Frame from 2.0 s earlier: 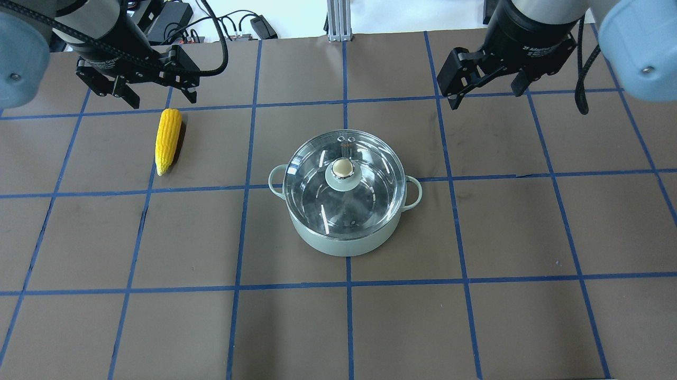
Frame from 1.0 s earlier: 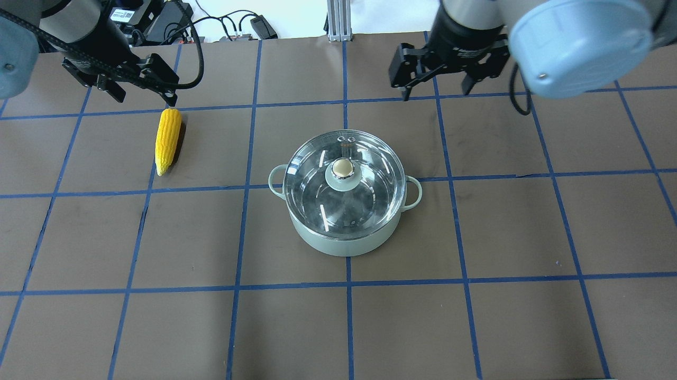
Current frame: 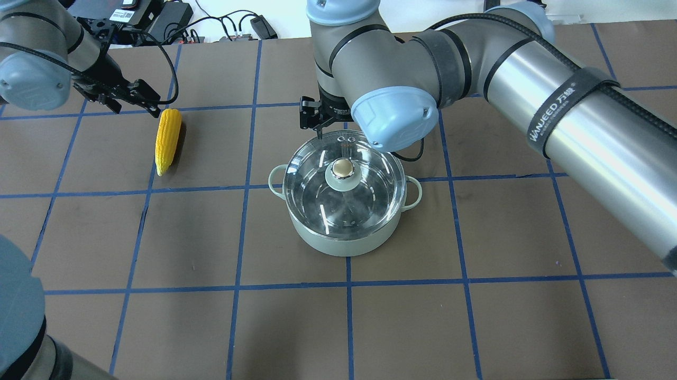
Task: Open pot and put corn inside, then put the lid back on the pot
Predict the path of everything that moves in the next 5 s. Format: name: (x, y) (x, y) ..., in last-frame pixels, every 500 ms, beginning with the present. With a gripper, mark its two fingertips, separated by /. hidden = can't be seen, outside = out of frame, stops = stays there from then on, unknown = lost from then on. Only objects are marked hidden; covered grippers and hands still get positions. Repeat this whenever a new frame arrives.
yellow corn cob: (167, 140) (167, 140) (167, 140) (167, 140) (159, 137) (148, 131) (188, 109) (248, 113) (318, 148) (337, 176) (342, 186)
glass pot lid with knob: (345, 184) (345, 184) (345, 184) (345, 184) (345, 184) (350, 177) (460, 117) (538, 105) (558, 107) stops
robot's left gripper: (126, 117)/(161, 120) (141, 136)/(174, 135) (146, 142)/(178, 140) (155, 145)/(177, 144) (153, 142)/(168, 141) (142, 132)/(158, 131) (178, 115)/(194, 114) (257, 124)/(273, 123) (315, 149)/(331, 148) (334, 176)/(350, 175) (336, 187)/(351, 187)
robot's right gripper: (326, 143)/(372, 144) (326, 157)/(371, 161) (327, 163)/(372, 167) (328, 166)/(370, 169) (335, 169)/(358, 171) (342, 158)/(366, 158) (419, 105)/(445, 103) (537, 83)/(564, 81) (554, 86)/(581, 83) stops

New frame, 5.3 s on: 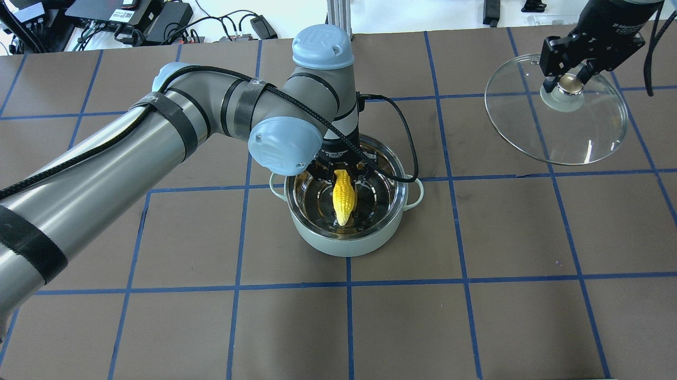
glass pot lid with knob: (555, 109) (554, 108) (522, 106) (445, 121) (375, 148) (347, 172) (342, 180) stops
robot's left gripper: (337, 186)/(352, 186) (322, 179)/(363, 178) (285, 151)/(331, 146) (187, 105)/(234, 101) (135, 90)/(186, 88) (120, 85)/(176, 82) (129, 95)/(183, 92) stops
robot's right gripper: (552, 88)/(579, 86) (551, 87)/(578, 85) (529, 85)/(556, 82) (453, 94)/(480, 93) (363, 127)/(389, 127) (334, 160)/(358, 161) (331, 161)/(355, 162) (333, 162)/(357, 162) stops

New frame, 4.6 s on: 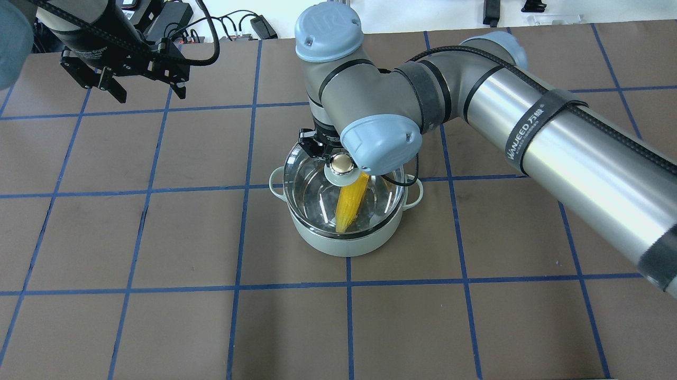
robot's left gripper: (128, 96)/(183, 92) (129, 97)/(183, 93) (129, 101)/(184, 97) (129, 106)/(184, 102) (128, 112)/(183, 108) stops

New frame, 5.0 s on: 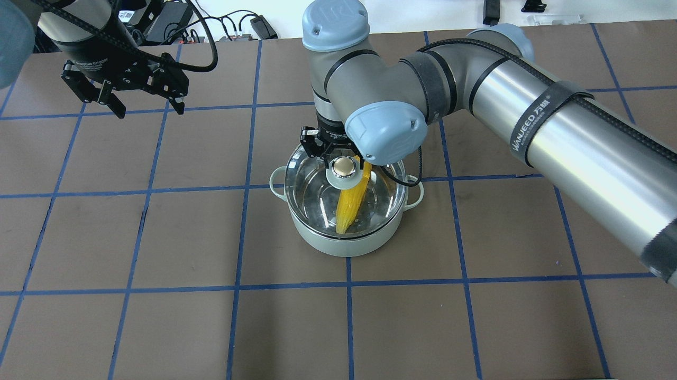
robot's right gripper: (331, 166)/(365, 167) (335, 168)/(359, 169) (334, 171)/(359, 172) (331, 171)/(361, 172) (330, 170)/(365, 171) (335, 172)/(360, 172) (339, 170)/(363, 171) (336, 169)/(366, 169) (348, 138)/(395, 137) (419, 92)/(474, 87) (444, 89)/(503, 77)

